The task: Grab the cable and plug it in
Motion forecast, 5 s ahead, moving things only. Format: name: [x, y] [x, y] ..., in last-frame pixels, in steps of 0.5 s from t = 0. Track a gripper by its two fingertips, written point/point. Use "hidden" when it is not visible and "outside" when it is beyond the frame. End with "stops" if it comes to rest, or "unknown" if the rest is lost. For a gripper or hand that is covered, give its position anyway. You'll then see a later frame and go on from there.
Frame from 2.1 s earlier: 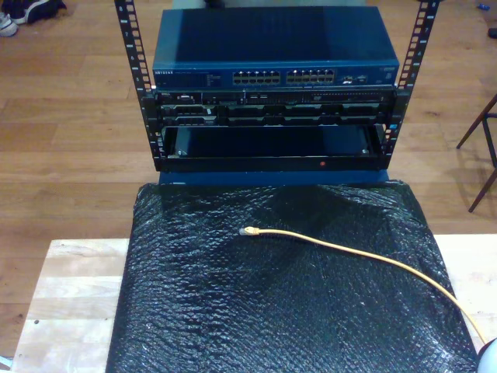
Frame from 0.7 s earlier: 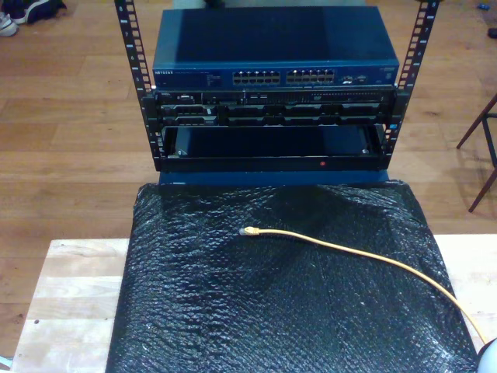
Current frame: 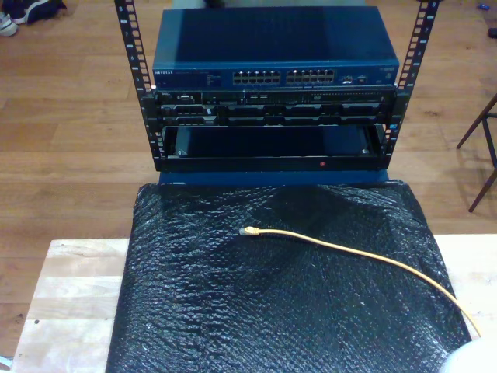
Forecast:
robot's left gripper: outside outside outside outside [26, 347]/outside [55, 337]/outside [79, 335]/outside [100, 331]/outside [108, 323]/outside [134, 304]/[118, 351] [132, 278]/[120, 321]
robot's right gripper: outside outside outside outside outside outside outside [476, 209]/[475, 166] [377, 206]/[376, 169] [341, 219]/[340, 182] [305, 226]/[305, 188]

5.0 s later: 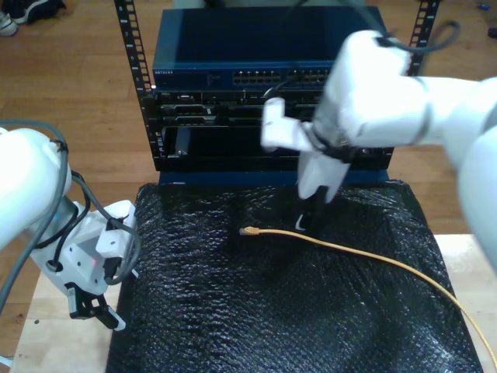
yellow ethernet cable: [385, 260] [385, 260] [385, 260] [385, 260] [385, 260] [385, 260] [385, 259] [384, 258] [379, 255] [382, 256] [395, 264]
robot's left gripper: [132, 278]/[120, 321] [132, 282]/[122, 323] [131, 282]/[122, 323] [131, 282]/[122, 324] [132, 283]/[123, 324] [132, 284]/[123, 325] [132, 284]/[123, 325] [132, 283]/[123, 324] [140, 274]/[131, 315] [149, 263]/[141, 303] [178, 241]/[170, 282]
robot's right gripper: [308, 225]/[308, 188] [277, 229]/[280, 192] [276, 232]/[280, 195] [270, 245]/[275, 208] [267, 237]/[273, 211] [263, 234]/[269, 211] [264, 230]/[267, 217] [264, 224]/[265, 218] [254, 205]/[254, 199] [264, 201]/[264, 195] [290, 210]/[290, 204]

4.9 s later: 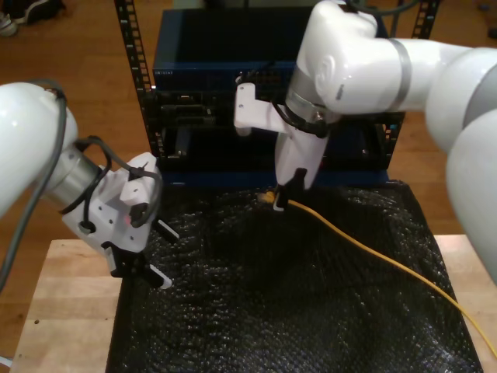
yellow ethernet cable: [393, 263] [401, 269] [400, 272] [397, 272] [394, 271] [392, 274] stops
robot's left gripper: [173, 241]/[165, 281] [219, 224]/[212, 265] [246, 190]/[243, 230] [264, 189]/[258, 227] [269, 187]/[265, 219] [269, 194]/[267, 213] [269, 198]/[267, 214] [272, 197]/[271, 209] [273, 201]/[272, 212] [273, 204]/[273, 210] [274, 205]/[273, 210]
robot's right gripper: [285, 205]/[285, 199] [305, 224]/[305, 219] [298, 217]/[297, 211] [300, 211]/[299, 205] [297, 211]/[296, 205] [293, 215]/[292, 209] [293, 214]/[292, 208] [292, 214]/[291, 208] [292, 214]/[291, 208] stops

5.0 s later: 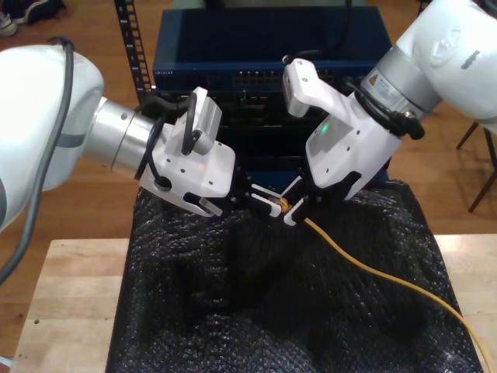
yellow ethernet cable: [392, 277] [393, 284] [381, 279] [377, 269] [377, 261] [380, 255] [379, 249] [375, 248] [370, 250] [370, 252] [377, 236]
robot's left gripper: [274, 205]/[273, 210] [276, 213]/[275, 217] [255, 207]/[254, 210] [246, 195]/[245, 197] [248, 181]/[246, 183] [247, 168]/[243, 169] [240, 159]/[235, 160] [237, 158]/[231, 158] [236, 162]/[231, 161] stops
robot's right gripper: [294, 216]/[292, 204] [304, 220]/[297, 179] [308, 202]/[300, 155] [300, 174]/[286, 112] [294, 176]/[282, 105] [273, 186]/[259, 111] [277, 169]/[268, 100] [273, 163]/[267, 103] [258, 173]/[250, 119] [256, 165]/[250, 121] [254, 158]/[251, 130]

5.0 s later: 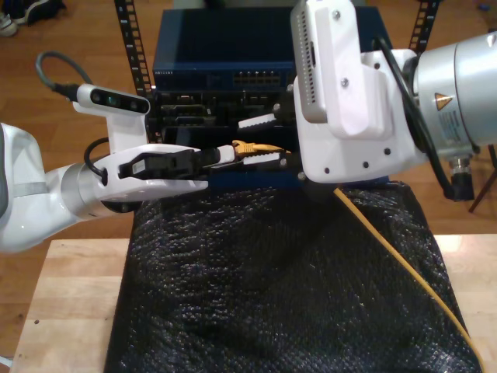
yellow ethernet cable: [377, 236] [377, 238] [377, 238] [378, 235] [387, 229] [397, 221] [410, 215] [435, 211] [445, 214] [442, 219] [440, 224]
robot's left gripper: [233, 163]/[227, 162] [233, 161]/[227, 160] [233, 158]/[227, 157] [233, 157]/[228, 157] [240, 160]/[211, 157] [241, 153]/[197, 148] [223, 150]/[200, 149] [180, 186]/[173, 200] [113, 224]/[104, 254] [44, 254]/[14, 299] outside
robot's right gripper: [254, 158]/[251, 130] [253, 155]/[250, 130] [252, 154]/[249, 131] [250, 151]/[248, 137] [245, 150]/[245, 139] [240, 141]/[240, 132] [317, 106]/[319, 98] [363, 148]/[364, 141] [380, 192]/[381, 186] [387, 207]/[388, 201] [385, 214]/[386, 209]

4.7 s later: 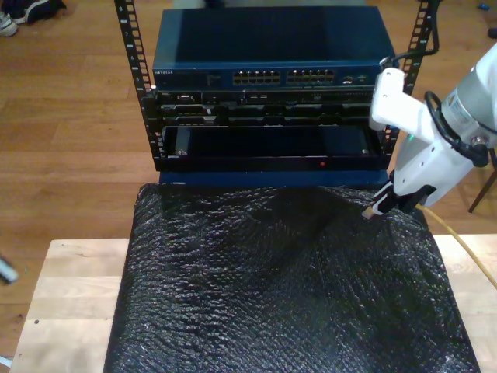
yellow ethernet cable: [440, 221] [439, 226] [439, 231] [438, 234] [437, 239] [433, 242] [436, 239] [442, 236] [438, 225] [434, 224] [430, 223]
robot's left gripper: [1, 282]/outside outside outside outside outside outside stops
robot's right gripper: [386, 210]/[387, 204] [386, 215]/[387, 210] [386, 224]/[387, 219] [387, 226]/[388, 221] [384, 230]/[385, 224] [384, 228]/[385, 222] [361, 172]/[361, 166] [358, 150]/[358, 144] [363, 127]/[363, 121] [358, 118]/[358, 112] [347, 108]/[348, 102]

